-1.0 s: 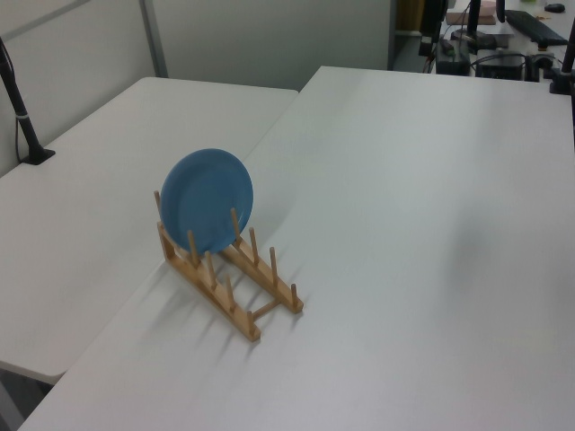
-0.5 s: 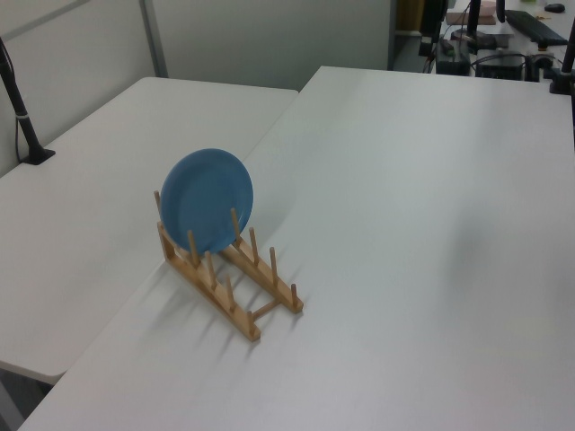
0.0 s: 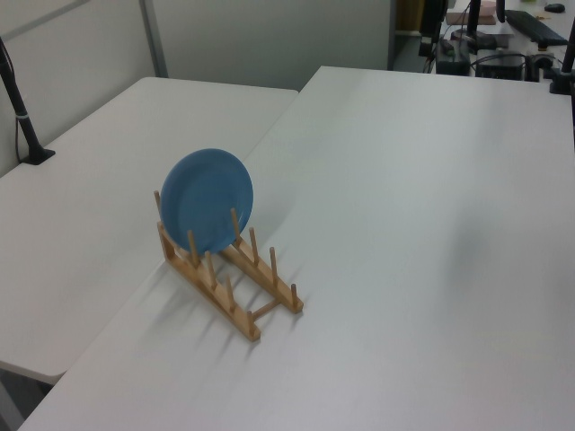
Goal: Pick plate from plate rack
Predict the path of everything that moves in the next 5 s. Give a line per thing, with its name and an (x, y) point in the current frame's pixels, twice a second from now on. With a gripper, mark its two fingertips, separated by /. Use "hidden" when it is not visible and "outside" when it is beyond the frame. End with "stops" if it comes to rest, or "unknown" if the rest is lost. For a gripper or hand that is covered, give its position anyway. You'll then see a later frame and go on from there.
blue plate: (207, 201) (207, 201) (207, 201) (207, 201) (207, 201) (207, 201) (207, 201) (207, 201) (207, 201) (193, 197) (190, 191)
gripper: (432, 44)/(424, 57) (431, 47)/(424, 60) (438, 56)/(439, 69) (438, 48)/(450, 60) (384, 27)/(391, 42) (303, 61)/(296, 78) (266, 105)/(253, 126) (244, 132)/(231, 155) (232, 158)/(222, 176) (223, 164)/(222, 167) (222, 160)/(221, 162)

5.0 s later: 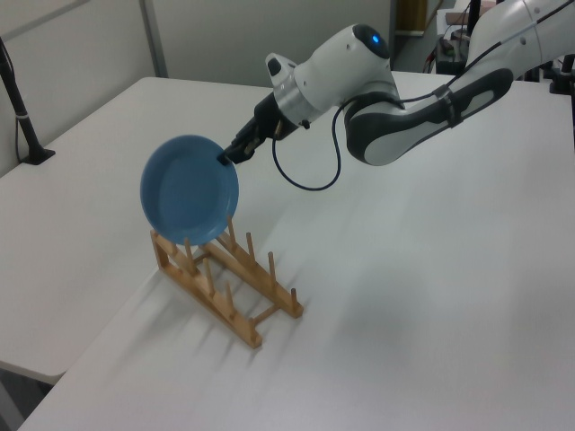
blue plate: (190, 190) (196, 116) (265, 90) (369, 103) (443, 129) (443, 164) (433, 187) (431, 191) stops
gripper: (222, 159)/(221, 161) (231, 92)/(230, 93) (301, 67)/(299, 68) (397, 68)/(396, 69) (449, 111)/(449, 111) (445, 143)/(445, 144) (433, 169)/(433, 170) (429, 152)/(429, 157) (441, 68)/(432, 75) (453, 44)/(436, 51) (434, 47)/(420, 56)

